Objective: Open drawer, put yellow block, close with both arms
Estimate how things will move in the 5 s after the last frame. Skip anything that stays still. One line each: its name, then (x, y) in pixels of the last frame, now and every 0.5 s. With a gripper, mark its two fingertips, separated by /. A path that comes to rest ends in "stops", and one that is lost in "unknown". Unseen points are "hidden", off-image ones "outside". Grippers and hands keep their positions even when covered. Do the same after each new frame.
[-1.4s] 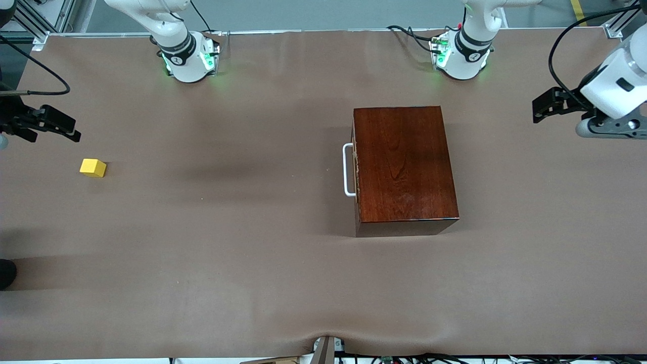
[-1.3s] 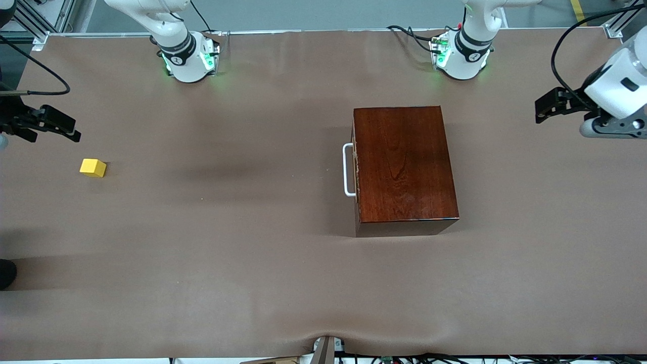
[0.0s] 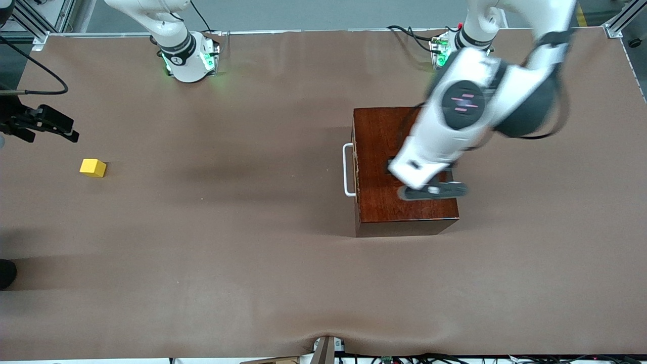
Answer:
wooden drawer with white handle: (391, 170) (391, 170) (391, 170) (390, 170) (383, 170) (377, 171) (357, 171) (342, 172) stops
robot's left gripper: (393, 175)/(428, 172) (309, 178)/(340, 173) (314, 177)/(343, 170) (319, 174)/(347, 168) (318, 174)/(345, 169) (305, 177)/(333, 174) (281, 175)/(310, 174) (251, 167)/(281, 170) (297, 194)/(331, 187) (422, 224)/(456, 211) (501, 210)/(538, 202)
robot's right gripper: (35, 139)/(76, 138) (36, 139)/(76, 138) (36, 139)/(77, 138) (37, 139)/(78, 138) (38, 139)/(78, 138) (38, 139)/(78, 138) (38, 139)/(78, 138) (35, 140)/(75, 140) outside/(8, 138) outside (20, 155)/(50, 156)

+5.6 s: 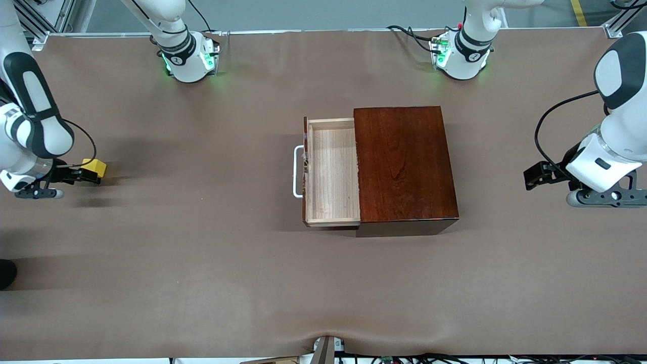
yellow block: (93, 168) (94, 169) (88, 166) (46, 152) (122, 156) (228, 164) (296, 178) (323, 187) (327, 191) stops
robot's left gripper: (529, 187)/(569, 187) (532, 182)/(573, 184) (531, 182)/(572, 184) (531, 181)/(570, 184) (530, 181)/(570, 184) (530, 181)/(570, 184) (529, 181)/(569, 184) (527, 181)/(567, 184) (488, 182)/(524, 180) (445, 186)/(476, 173) (368, 186)/(392, 164)
robot's right gripper: (73, 181)/(97, 181) (81, 176)/(104, 175) (84, 170)/(98, 169) (41, 159)/(59, 157) (67, 163)/(89, 163) (219, 167)/(239, 171) (298, 178)/(316, 181) (317, 192)/(334, 195) (321, 192)/(342, 195) (294, 186)/(324, 192) (147, 185)/(183, 186)

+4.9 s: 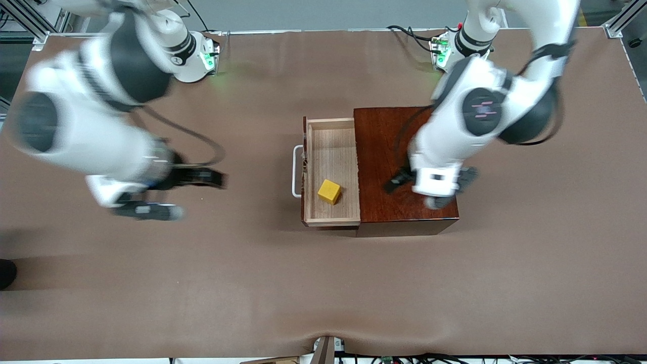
yellow block: (330, 191) (330, 191) (330, 191) (330, 191) (331, 191) (347, 192) (361, 192) hidden hidden hidden hidden
wooden drawer with white handle: (342, 172) (342, 172) (342, 172) (342, 172) (343, 172) (360, 172) (380, 171) (391, 170) stops
robot's left gripper: (388, 188)/(413, 167) (320, 182)/(336, 156) (295, 182)/(299, 154) (292, 182)/(293, 155) (298, 181)/(300, 154) (313, 183)/(315, 156) (338, 183)/(338, 156) (354, 186)/(352, 158) (361, 194)/(361, 165) (446, 229)/(446, 193) (532, 234)/(538, 197)
robot's right gripper: (186, 182)/(221, 185) (65, 185)/(103, 182) (50, 181)/(87, 178) (58, 167)/(94, 164) (48, 160)/(86, 159) stops

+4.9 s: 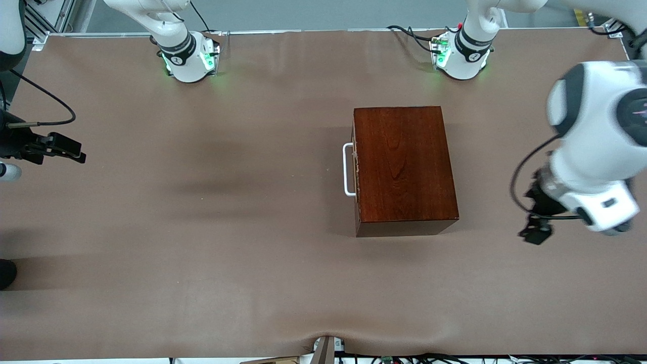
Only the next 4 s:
robot's left gripper: (524, 235)/(529, 199) (586, 201)/(604, 172) (551, 146)/(588, 136) (534, 121)/(579, 123) (541, 119)/(585, 121) (540, 121)/(583, 123) (538, 121)/(581, 124) (535, 121)/(577, 124) (532, 121)/(575, 124)

